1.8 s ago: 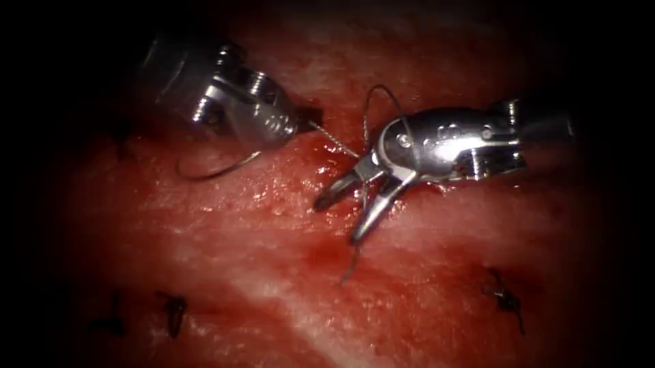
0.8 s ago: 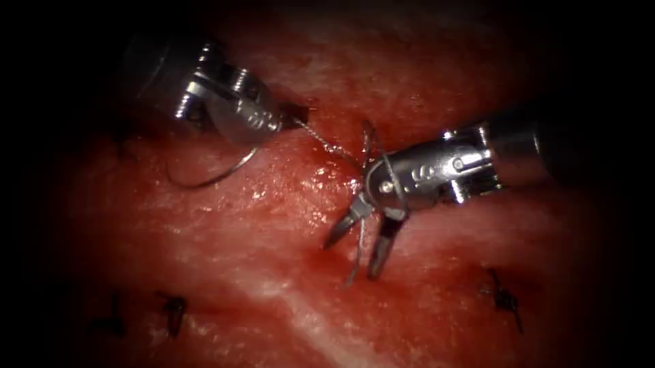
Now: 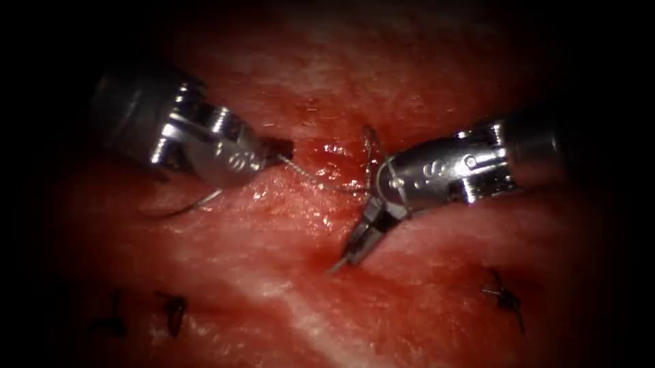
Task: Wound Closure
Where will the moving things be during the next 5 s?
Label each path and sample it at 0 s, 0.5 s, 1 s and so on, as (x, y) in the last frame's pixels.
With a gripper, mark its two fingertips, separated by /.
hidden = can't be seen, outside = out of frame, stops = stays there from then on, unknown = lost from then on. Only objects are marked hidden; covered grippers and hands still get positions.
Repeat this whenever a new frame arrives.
curved suture needle: (205, 200) hidden (131, 270) (153, 282) (168, 289) (179, 295) (171, 289) hidden hidden hidden (249, 54)
long suture thread: (362, 181) (336, 214) (305, 259) (309, 251) (309, 248) (306, 250) (295, 251) (265, 166) (287, 100) (348, 82) (352, 96)
short suture tail: (357, 246) (384, 177) (379, 148) (383, 126) (382, 102) (380, 102) (399, 112) (429, 113) (439, 115) (438, 120) (435, 123)
left gripper: (294, 145)/(291, 157) (256, 231)/(253, 244) (219, 333)/(216, 344) outside outside outside outside (143, 96)/(141, 108) (188, 82)/(185, 94) (262, 57)/(259, 70) (288, 71)/(286, 84)
right gripper: (344, 259)/(352, 265) (362, 186)/(369, 195) (361, 139)/(367, 148) (369, 119)/(373, 130) (368, 99)/(368, 109) (368, 99)/(365, 108) (384, 86)/(375, 105) (466, 70)/(458, 91) (462, 65)/(456, 80) (374, 61)/(367, 68) (347, 89)/(341, 97)

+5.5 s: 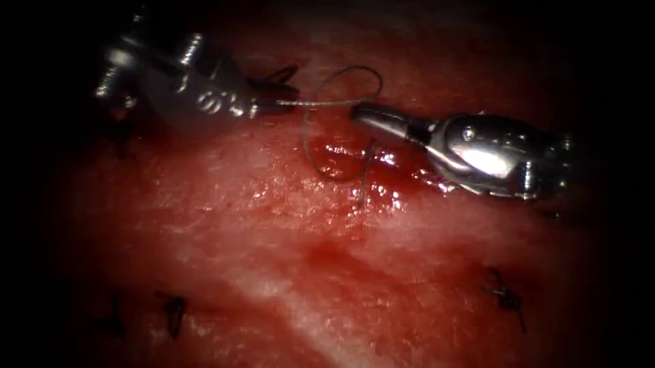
curved suture needle: (256, 84) (237, 103) (214, 75) (224, 60) (252, 68) (276, 92) (285, 94) (286, 94) (285, 94) (280, 87) (256, 59)
long suture thread: (327, 106) (326, 115) (321, 111) (360, 117) (372, 127) (381, 147) (390, 154) (390, 156) (388, 156) (386, 152) (382, 127)
left gripper: (298, 95)/(296, 106) (273, 97)/(270, 109) (252, 58)/(249, 68) (268, 45)/(265, 53) (300, 99)/(297, 110) (325, 139)/(322, 149) (331, 138)/(328, 149) (333, 137)/(330, 148) (334, 136)/(331, 147) (334, 124)/(331, 135) (331, 68)/(328, 80)
right gripper: (356, 105)/(351, 114) (340, 53)/(336, 62) (292, 53)/(289, 63) (287, 93)/(285, 109) (323, 80)/(315, 111) (358, 92)/(339, 112) (423, 123)/(399, 128) (426, 125)/(407, 128) (414, 120)/(403, 124) (402, 119)/(398, 124) (391, 130)/(386, 137)

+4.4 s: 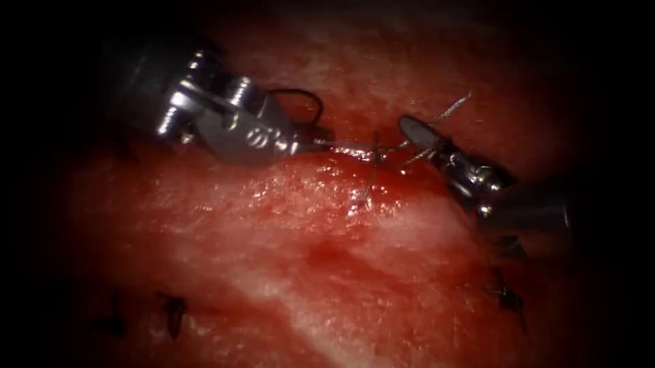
curved suture needle: (285, 93) (260, 65) (244, 15) hidden hidden hidden hidden hidden hidden hidden (229, 13)
long suture thread: (387, 156) (383, 132) (372, 88) (359, 90) (357, 88) (359, 87) (358, 87) (357, 87) (356, 87) (365, 83) (363, 80)
short suture tail: (443, 117) (435, 125) (422, 153) (381, 192) (367, 209) (368, 215) (363, 230) (360, 237) (360, 242) (320, 239) (308, 238)
left gripper: (335, 135)/(332, 146) (332, 79)/(329, 91) (333, 5)/(330, 13) outside outside outside outside outside outside outside outside
right gripper: (404, 117)/(400, 122) (393, 127)/(388, 134) (387, 152)/(383, 160) (357, 186)/(352, 195) (345, 206)/(340, 217) (349, 211)/(344, 222) (344, 226)/(339, 237) (344, 236)/(338, 247) (341, 244)/(334, 254) (387, 219)/(357, 274) (391, 118)/(357, 170)

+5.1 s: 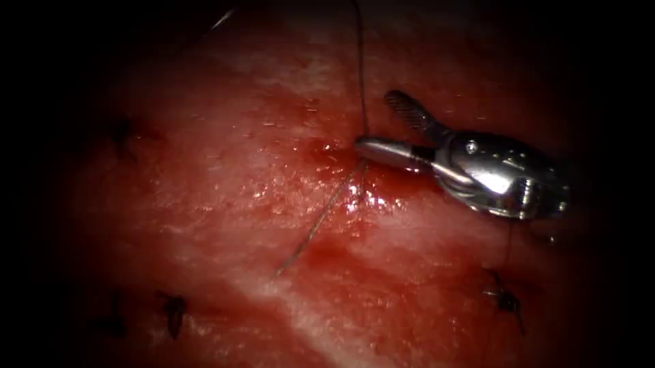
curved suture needle: (229, 13) (231, 25) (234, 36) (234, 44) (230, 41) (233, 46) (261, 47) (292, 62) (305, 73) stops
long suture thread: (361, 80) (359, 78) (356, 76) (354, 74) (369, 65) (440, 20) (446, 31) (453, 111) (455, 160) stops
short suture tail: (308, 238) (306, 237) (304, 237) (301, 236) (293, 233) stops
left gripper: outside outside outside outside outside outside (372, 1)/(367, 7) (345, 34)/(350, 56) (282, 42)/(307, 113) (247, 169)/(266, 275) (269, 208)/(286, 275)
right gripper: (389, 94)/(356, 143) (362, 97)/(339, 132) (334, 101)/(322, 121) (317, 99)/(307, 116) (329, 84)/(301, 125) (295, 104)/(289, 113) (396, 111)/(373, 149) (469, 145)/(438, 198) (478, 173)/(446, 229) (464, 182)/(432, 239) (444, 183)/(413, 244)

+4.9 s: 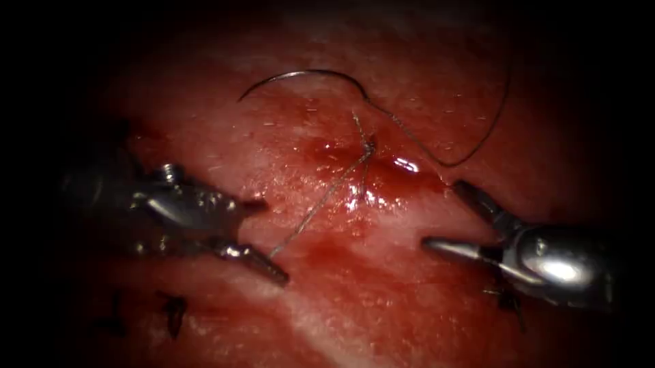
short suture tail: (293, 233) (296, 225) (297, 208) (297, 206) (295, 205) (292, 205) (288, 205) (278, 205) (257, 201) (236, 172) (221, 171)
left gripper: (267, 205)/(287, 281) (279, 218)/(286, 251) (291, 213)/(291, 223) (293, 214)/(292, 224) (291, 215)/(290, 225) (285, 215)/(285, 225) (279, 215)/(279, 225) (238, 179)/(245, 225) (200, 124)/(216, 215) (184, 86)/(206, 182) (150, 72)/(191, 149)
right gripper: (455, 184)/(423, 243) (399, 181)/(372, 247) (341, 171)/(322, 237) (322, 145)/(305, 208) (310, 128)/(294, 188) (309, 123)/(294, 180) (308, 118)/(293, 172) (373, 158)/(352, 215) (446, 165)/(420, 228) (441, 173)/(413, 236) (438, 175)/(412, 239)

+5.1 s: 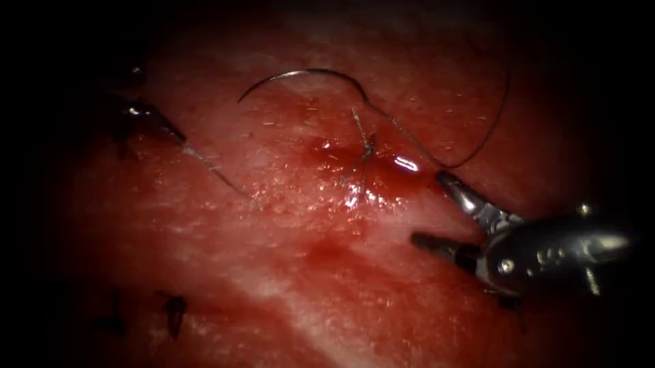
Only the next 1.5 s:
left gripper: (142, 70)/(187, 143) (145, 79)/(205, 161) (266, 117)/(264, 221) (263, 118)/(257, 214)
right gripper: (439, 175)/(412, 239) (433, 183)/(406, 238) (420, 195)/(416, 220) (443, 137)/(429, 212)

